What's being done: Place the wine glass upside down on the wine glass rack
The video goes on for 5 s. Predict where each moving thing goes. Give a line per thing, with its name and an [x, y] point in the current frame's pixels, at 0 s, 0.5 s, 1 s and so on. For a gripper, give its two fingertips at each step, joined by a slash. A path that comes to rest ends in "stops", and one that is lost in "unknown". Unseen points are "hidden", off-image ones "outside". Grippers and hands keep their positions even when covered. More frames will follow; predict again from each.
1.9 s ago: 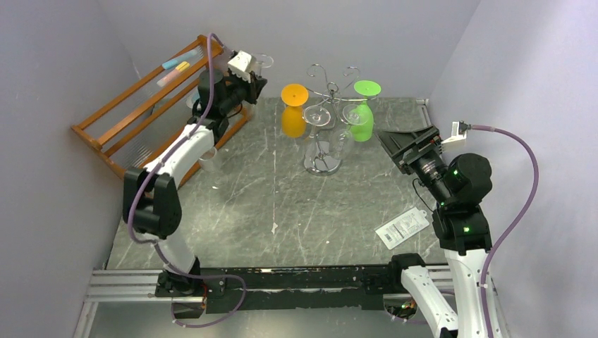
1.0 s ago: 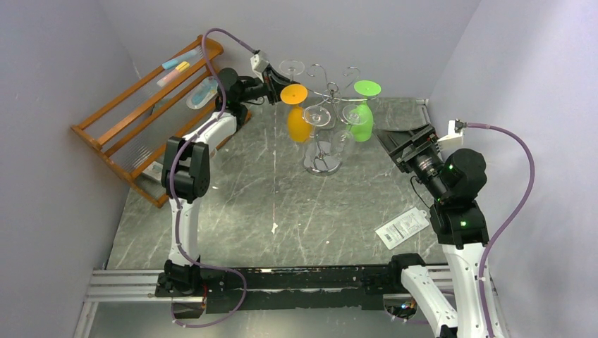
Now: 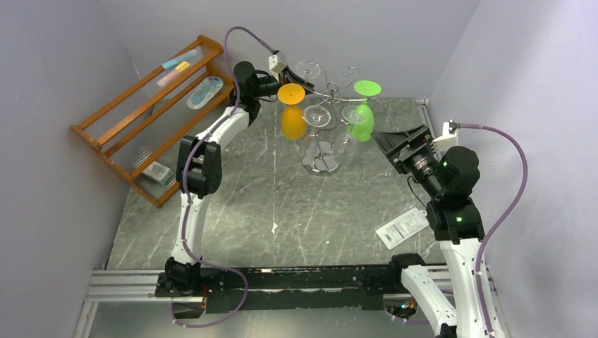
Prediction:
robot's left gripper: [317, 90]/[317, 91] [322, 88]/[322, 90] [323, 89]/[323, 91] [324, 88]/[324, 90] [326, 87]/[327, 89] [323, 86]/[323, 88] [318, 85]/[318, 87] [317, 83]/[317, 85] [317, 81]/[317, 83] [306, 74]/[309, 85] [284, 72]/[291, 85]
robot's right gripper: [374, 133]/[381, 144] [373, 134]/[380, 144] [373, 135]/[380, 146] [372, 137]/[379, 147] [368, 135]/[376, 145] [364, 93]/[374, 97] [315, 60]/[328, 63] [307, 57]/[318, 59] [304, 64]/[306, 65] stops

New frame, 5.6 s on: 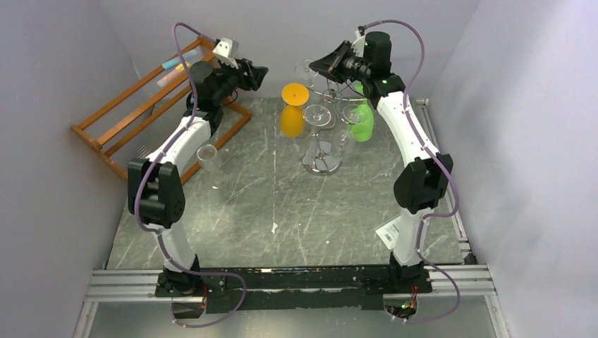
clear wine glass: [309, 89] [317, 86] [319, 81] [315, 80] [313, 86] stops
robot's left gripper: [253, 63]/[268, 69] [238, 76]/[256, 79] [234, 95]/[252, 96] [231, 108]/[248, 108] [225, 126]/[243, 126] [220, 137]/[238, 137] [216, 141]/[234, 141] [211, 143]/[230, 142] [207, 145]/[225, 144] [209, 146]/[224, 146] [212, 143]/[223, 143]
robot's right gripper: [311, 65]/[311, 65] [320, 62]/[320, 62] [323, 53]/[323, 53] [312, 58]/[312, 58] [311, 58]/[313, 60] [309, 61]/[314, 65] [306, 65]/[315, 66] [310, 67]/[321, 69] [315, 64]/[333, 68] [335, 68]/[356, 71] [370, 97]/[392, 101]

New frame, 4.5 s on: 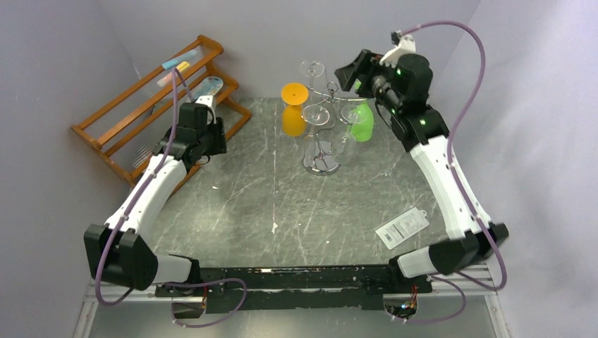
clear wine glass: [210, 166] [210, 166] [209, 166] [206, 164] [258, 185] [302, 201] [324, 204] [332, 202] [338, 205] [346, 194] [347, 186]
robot's left gripper: [210, 145]/[225, 145] [211, 143]/[223, 143] [208, 152]/[220, 151] [219, 156]/[220, 156] [263, 166]/[264, 167] [310, 201]/[310, 202] [330, 208]/[331, 209] [335, 208]/[336, 209] [325, 207]/[338, 221] [322, 194]/[341, 207] [337, 169]/[357, 182]
robot's right gripper: [338, 71]/[359, 74] [370, 98]/[392, 102] [361, 112]/[381, 115] [365, 123]/[381, 126] [360, 161]/[369, 169] [346, 186]/[350, 201] [337, 196]/[340, 211] [335, 196]/[336, 203] [341, 194]/[341, 194] [354, 174]/[354, 174] [348, 170]/[348, 170]

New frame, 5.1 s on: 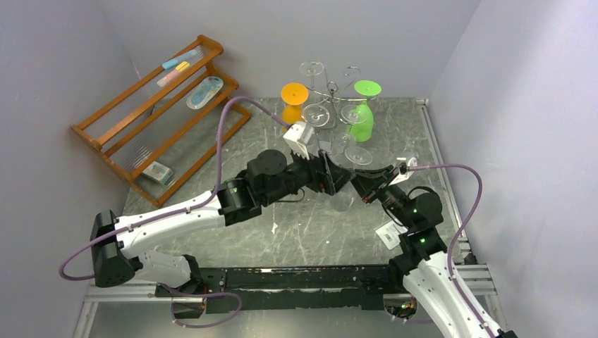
clear wine glass: [348, 183] [349, 178] [346, 181] [347, 182] [343, 183] [334, 184] [331, 188] [331, 189] [340, 183] [366, 176] [391, 146]
robot's left gripper: [334, 164]/[354, 173] [329, 159]/[345, 159] [333, 164]/[340, 162] [344, 166]/[344, 165] [341, 171]/[341, 171] [332, 176]/[332, 176] [329, 178]/[329, 178] [328, 178]/[329, 178] [318, 178]/[327, 175] [288, 167]/[305, 172] [272, 162]/[291, 170]
robot's right gripper: [347, 169]/[348, 169] [344, 167]/[344, 167] [341, 173]/[341, 173] [340, 174]/[340, 174] [340, 185]/[353, 167] [345, 166]/[354, 158] [340, 171]/[348, 171] [336, 176]/[337, 176] [338, 177]/[338, 177] [374, 171]/[374, 171] [398, 154]/[398, 154]

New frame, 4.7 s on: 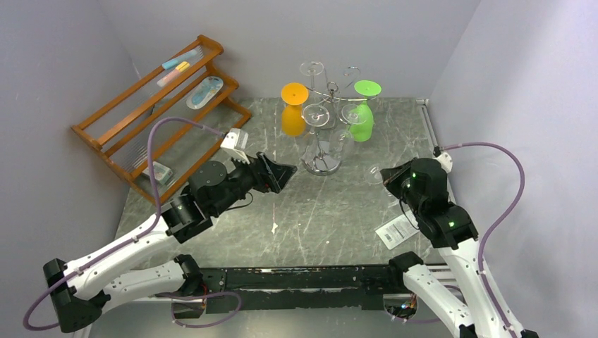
clear wine glass: [378, 175] [397, 131] [393, 77] [369, 55] [347, 65] [341, 73] [339, 82] [340, 83] [344, 84] [348, 81] [345, 85]
robot's left gripper: [276, 162]/[295, 167] [269, 161]/[288, 170] [267, 161]/[287, 171] [272, 162]/[293, 170] [272, 162]/[292, 170] [259, 157]/[281, 162] [247, 158]/[271, 159] [246, 158]/[269, 159] [240, 157]/[264, 158] stops
robot's right gripper: [385, 172]/[385, 172] [405, 131]/[405, 131] [409, 68]/[409, 68] [372, 40]/[372, 40] [345, 50]/[345, 50] [342, 56]/[342, 56] [339, 65]/[339, 65] [345, 64]/[345, 64] [350, 64]/[350, 64] [357, 59]/[357, 59] [352, 63]/[352, 63]

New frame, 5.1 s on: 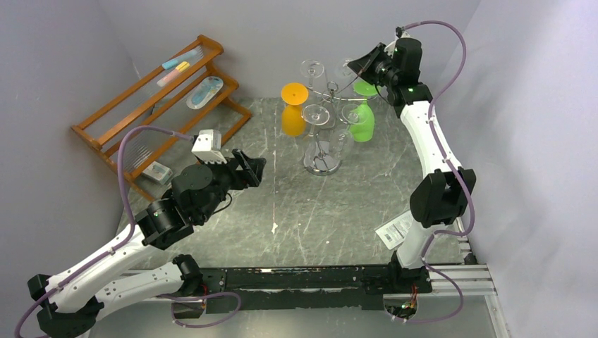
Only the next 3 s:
robot's left gripper: [240, 159]/[264, 159] [241, 159]/[265, 159] [240, 159]/[266, 159] [232, 153]/[262, 156] [201, 144]/[235, 147] [169, 142]/[204, 146] [167, 144]/[201, 149]
robot's right gripper: [350, 64]/[350, 64] [350, 60]/[356, 64] [354, 59]/[365, 65] [375, 80]/[395, 88] [412, 148]/[440, 161] [424, 160]/[456, 172] [421, 161]/[453, 172]

